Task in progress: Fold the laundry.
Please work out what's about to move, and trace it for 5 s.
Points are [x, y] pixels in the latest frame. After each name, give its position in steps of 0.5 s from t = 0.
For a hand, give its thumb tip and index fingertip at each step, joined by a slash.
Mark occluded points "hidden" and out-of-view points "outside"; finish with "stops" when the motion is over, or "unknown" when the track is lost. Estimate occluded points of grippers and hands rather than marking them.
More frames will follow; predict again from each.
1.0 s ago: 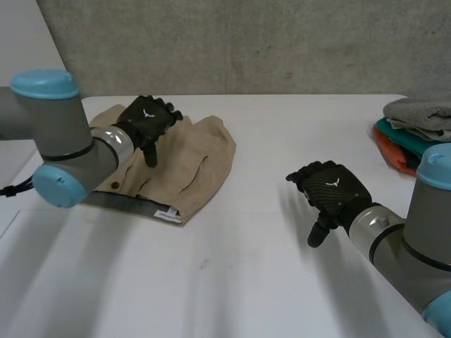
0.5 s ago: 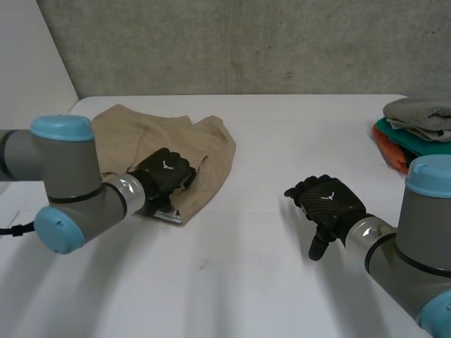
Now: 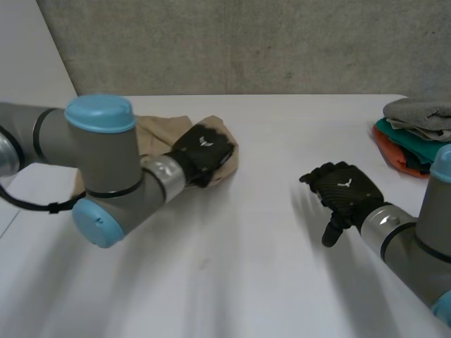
tan shorts: [159, 156] [210, 192] [230, 206] [234, 200] [256, 177] [261, 173] [261, 173] [260, 170] [259, 159] [230, 116] [218, 119]
left black-gloved robot hand: [203, 184]/[227, 158] [241, 170]/[268, 112] [179, 157]/[210, 107] [156, 162]/[177, 137] [155, 161]/[173, 111] [160, 178]/[178, 124] [165, 200]/[185, 146] [166, 207]/[186, 158] [148, 160]/[162, 129] [106, 46]/[116, 25] [139, 48]/[144, 32]
right black-gloved robot hand: [328, 244]/[301, 180] [351, 224]/[333, 160] [342, 249]/[324, 187] [343, 208]/[331, 171] [352, 129]/[346, 74] [346, 149]/[338, 98] [336, 196]/[325, 151] [330, 220]/[317, 183] [341, 155]/[330, 128] [363, 84]/[355, 62] [320, 64]/[313, 42]

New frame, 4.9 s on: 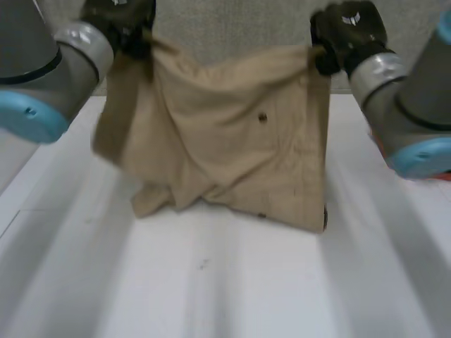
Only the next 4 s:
tan shorts: [218, 136] [215, 49] [230, 175] [233, 230] [229, 236] [229, 233] [228, 227] [230, 221] [240, 220]
left black-gloved robot hand: [142, 54]/[149, 37] [123, 28]/[124, 13] [141, 228]/[165, 192] [159, 254]/[190, 217] [167, 184]/[196, 156] [142, 194]/[166, 167] [134, 233]/[159, 187] [151, 311]/[178, 273] [156, 249]/[181, 220]
right black-gloved robot hand: [323, 68]/[316, 45] [311, 47]/[302, 30] [348, 208]/[330, 195] [359, 274]/[339, 262] [354, 277]/[334, 262] [351, 267]/[331, 251] [334, 229]/[321, 215] [345, 221]/[335, 206] [362, 232]/[340, 215]

